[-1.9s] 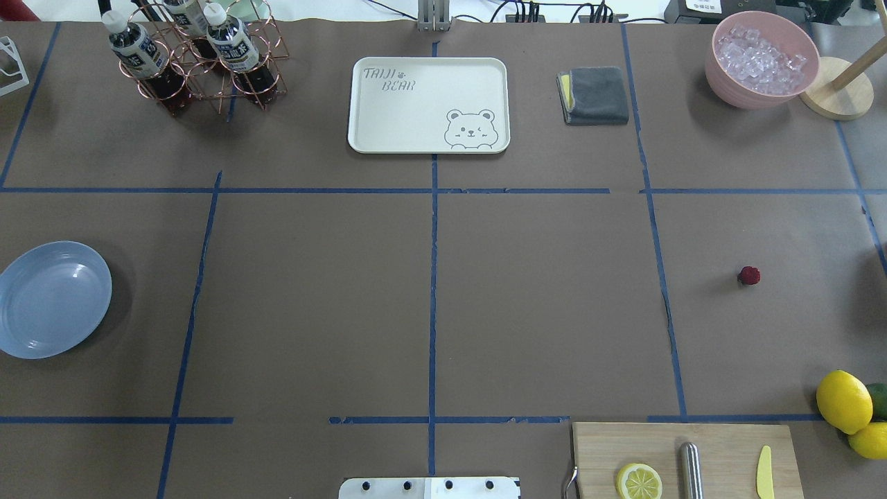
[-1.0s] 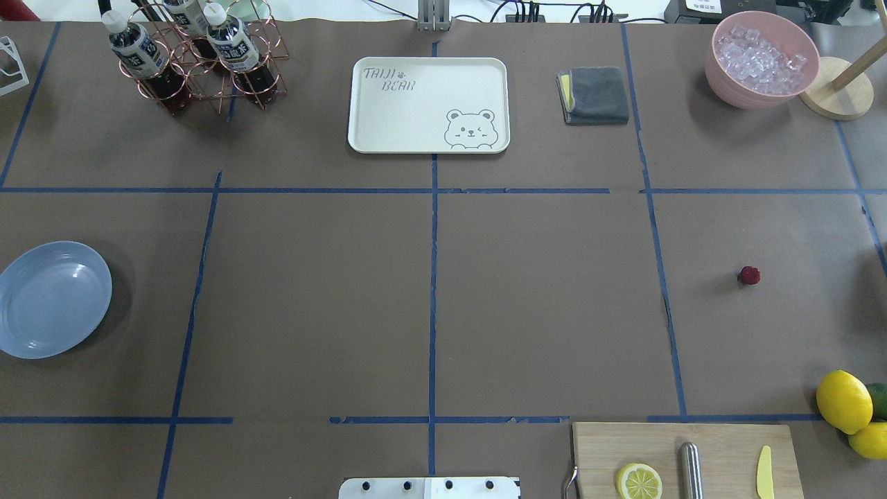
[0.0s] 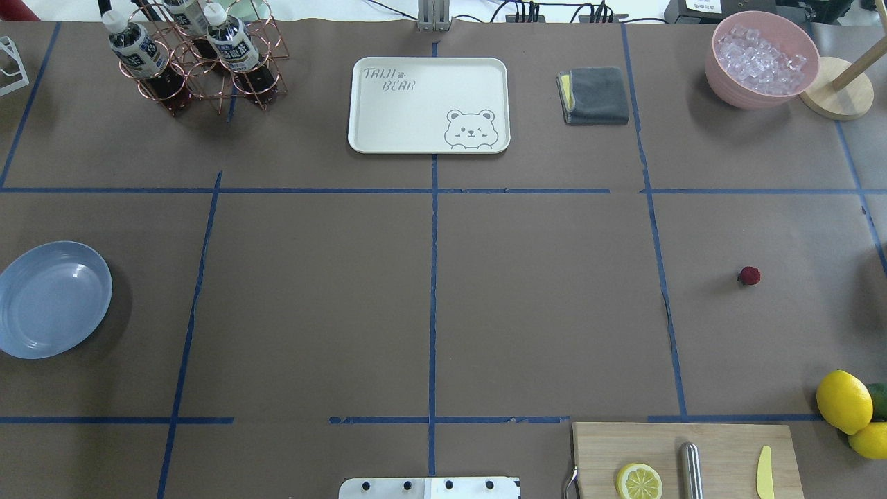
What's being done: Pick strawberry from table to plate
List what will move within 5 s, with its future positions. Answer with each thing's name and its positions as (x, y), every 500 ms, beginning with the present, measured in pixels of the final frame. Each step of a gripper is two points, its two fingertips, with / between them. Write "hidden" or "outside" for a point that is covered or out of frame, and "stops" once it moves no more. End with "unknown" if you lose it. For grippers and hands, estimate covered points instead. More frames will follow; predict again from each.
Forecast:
blue plate: (53, 299) (53, 299) (53, 299) (53, 299) (53, 299) (54, 299) (64, 298) (114, 240) (216, 196) (337, 211) (405, 255)
robot's left gripper: outside outside outside/(15, 292) outside/(16, 297) outside/(17, 299) (2, 301)/(7, 301) (12, 302)/(15, 302) (52, 245)/(54, 244) (154, 198)/(156, 197) (282, 227)/(284, 226) (356, 280)/(358, 279)
robot's right gripper: outside outside outside outside outside outside outside outside outside (849, 150)/outside (832, 151)/(883, 163)

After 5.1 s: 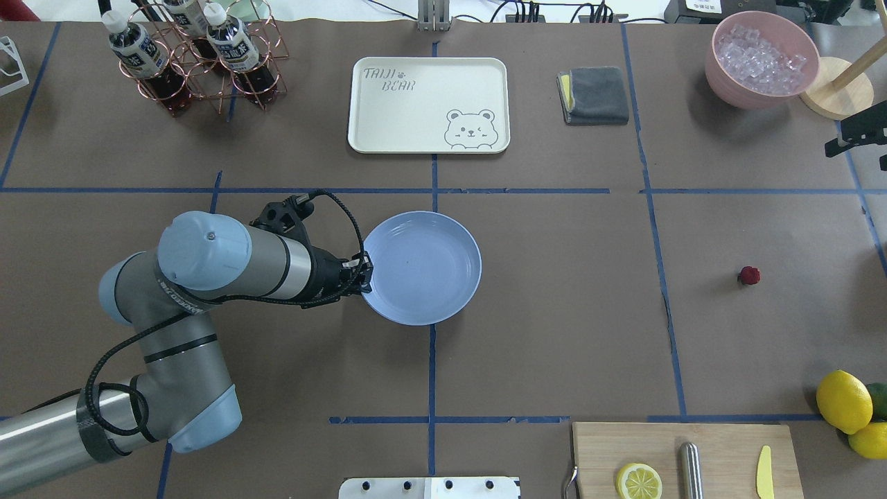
blue plate: (421, 268) (434, 285) stops
red strawberry: (748, 276) (748, 276) (748, 276) (748, 276) (748, 276) (748, 276) (748, 276) (748, 276) (748, 276) (748, 276) (736, 260)
robot's left gripper: (365, 289)/(367, 287) (378, 303)/(381, 302) (349, 295)/(381, 278) (312, 258)/(361, 233) (290, 223)/(339, 197) (274, 202)/(324, 175) stops
robot's right gripper: (830, 151)/(881, 163) (827, 150)/(878, 163) (812, 160)/(863, 170) (777, 190)/(828, 195) (751, 244)/(800, 241) (730, 263)/(778, 257) (724, 265)/(767, 260) (726, 267)/(760, 263) (731, 270)/(763, 266) (735, 271)/(759, 268) (733, 263)/(749, 261)

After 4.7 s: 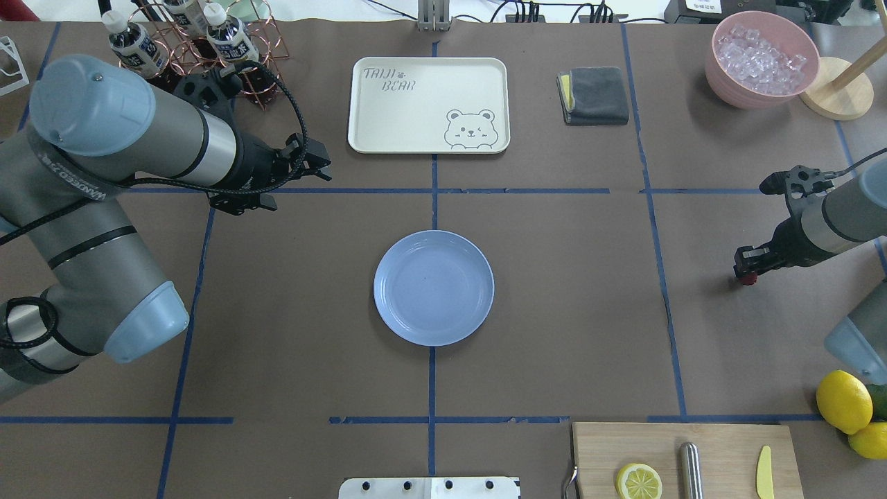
red strawberry: (746, 276) (729, 248) (640, 219) (536, 205) (441, 265) (428, 283) stops
robot's left gripper: (277, 203)/(326, 176) (273, 204)/(323, 177) (218, 160)/(272, 141) (147, 146)/(206, 137) (99, 136)/(159, 136) (86, 132)/(147, 133) (85, 133)/(147, 134) (36, 122)/(98, 128) outside outside outside
robot's right gripper: (738, 270)/(754, 269) (726, 247)/(742, 246) (618, 185)/(636, 186) (485, 206)/(504, 208) (429, 263)/(447, 265) (421, 277)/(439, 279) (411, 257)/(462, 265) (509, 195)/(571, 195) (745, 147)/(805, 133) outside outside

